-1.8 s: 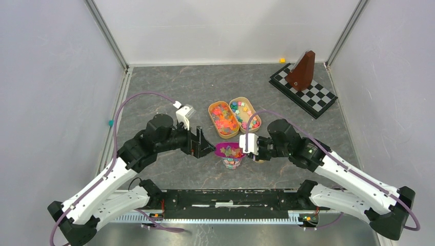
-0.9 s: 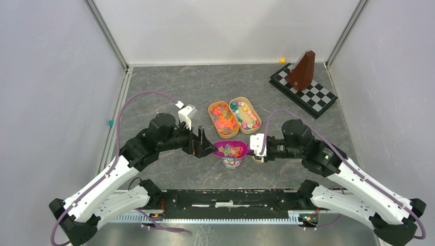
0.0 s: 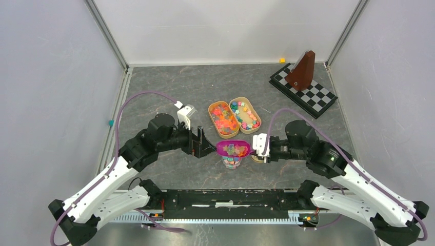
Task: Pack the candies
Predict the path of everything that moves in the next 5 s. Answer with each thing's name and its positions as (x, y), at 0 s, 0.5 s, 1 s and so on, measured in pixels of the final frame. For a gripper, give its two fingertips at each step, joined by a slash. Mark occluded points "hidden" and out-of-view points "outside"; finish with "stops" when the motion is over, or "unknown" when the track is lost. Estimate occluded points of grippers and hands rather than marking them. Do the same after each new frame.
magenta plastic scoop: (239, 149) (245, 154) (245, 157) (244, 157) hidden hidden hidden hidden hidden (234, 124) (232, 124)
robot's left gripper: (202, 142)/(216, 148) (191, 139)/(207, 145) (177, 135)/(194, 140) (175, 138)/(193, 143) (174, 140)/(192, 145) stops
robot's right gripper: (250, 152)/(250, 146) (258, 156)/(258, 151) (259, 158)/(259, 153) (260, 155)/(260, 150) (263, 152)/(263, 147) (258, 142)/(259, 137) (251, 130)/(253, 126) (244, 127)/(245, 123) (238, 125)/(240, 120) (235, 126)/(237, 122) (234, 126)/(237, 123)

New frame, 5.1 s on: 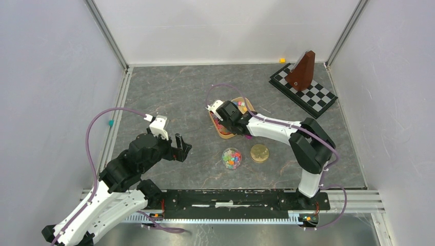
magenta plastic scoop: (232, 124) (230, 123) (231, 119) (233, 121) (236, 137) (235, 143) (236, 145) (238, 147) (241, 147) (243, 147) (245, 155)
robot's left gripper: (172, 140)/(190, 145) (172, 140)/(190, 145) (172, 140)/(191, 145) (182, 138)/(199, 144) (195, 136)/(210, 143) (200, 139)/(214, 146) (200, 139)/(215, 146) (200, 138)/(215, 145) (202, 137)/(216, 144) (195, 136)/(210, 143) (184, 136)/(200, 142)
robot's right gripper: (235, 126)/(237, 123) (237, 128)/(240, 125) (239, 126)/(243, 123) (244, 130)/(246, 126) (246, 143)/(248, 138) (246, 148)/(247, 142) (246, 150)/(246, 144) (248, 150)/(248, 145) (249, 150)/(249, 144) (255, 150)/(256, 145) (258, 156)/(258, 151)

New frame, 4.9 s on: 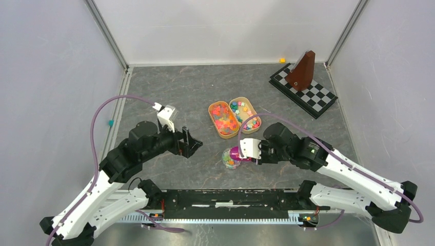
magenta plastic scoop: (245, 154) (246, 158) hidden hidden hidden hidden hidden hidden hidden (230, 123) (230, 121)
robot's left gripper: (185, 135)/(202, 142) (180, 138)/(197, 145) (180, 140)/(197, 147) (179, 141)/(196, 147) stops
robot's right gripper: (258, 156)/(258, 151) (260, 157)/(260, 152) (263, 157)/(263, 151) (262, 149)/(263, 144) (251, 137)/(252, 132) (247, 130)/(248, 125) (241, 130)/(242, 126) (236, 129)/(237, 125) (234, 127)/(236, 124) (235, 128)/(238, 125) (237, 129)/(240, 126)

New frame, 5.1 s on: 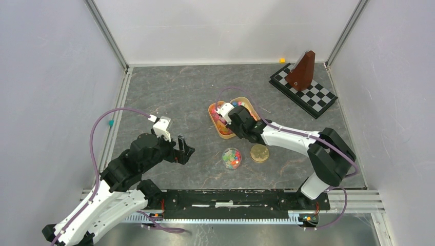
magenta plastic scoop: (230, 121) (232, 122) (233, 124) (235, 138) (236, 148) (237, 151) (238, 151) (239, 151) (244, 150) (247, 154) (246, 157)
robot's left gripper: (176, 143)/(193, 148) (177, 143)/(195, 149) (184, 141)/(201, 147) (194, 138)/(209, 146) (199, 139)/(213, 147) (199, 140)/(213, 148) (200, 139)/(214, 147) (201, 138)/(215, 147) (193, 137)/(208, 145) (183, 137)/(199, 145) (182, 142)/(198, 149)
robot's right gripper: (238, 129)/(241, 126) (240, 129)/(243, 125) (242, 132)/(244, 128) (243, 144)/(244, 139) (243, 153)/(244, 147) (244, 155)/(244, 149) (245, 155)/(245, 149) (247, 154)/(247, 148) (254, 154)/(255, 149) (260, 158)/(260, 153) (261, 159)/(261, 154)

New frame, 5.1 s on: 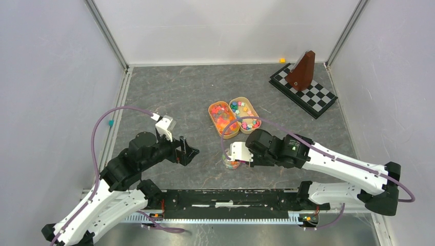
magenta plastic scoop: (245, 158) (255, 144) (267, 127) (272, 122) (273, 123) (274, 124) (276, 123) stops
robot's right gripper: (261, 158)/(261, 153) (263, 152)/(264, 146) (272, 135)/(275, 130) (278, 124)/(282, 121) (277, 123)/(281, 121) (276, 127)/(280, 126) (276, 125)/(281, 124) (275, 128)/(284, 126) (273, 126)/(291, 122) (268, 129)/(286, 125) (256, 143)/(272, 137)

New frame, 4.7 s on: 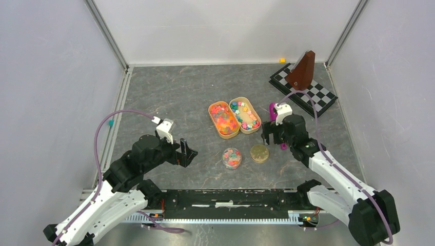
round gold jar lid: (259, 153) (259, 153) (259, 153) (259, 153) (256, 150) (253, 147) (249, 145) (241, 151) (233, 157) stops
robot's right gripper: (262, 135)/(279, 129) (254, 148)/(270, 141) (251, 154)/(267, 146) (252, 155)/(268, 147) (253, 156)/(267, 149) (253, 153)/(268, 145) (244, 148)/(257, 137) (231, 158)/(242, 145) (228, 163)/(239, 149) stops

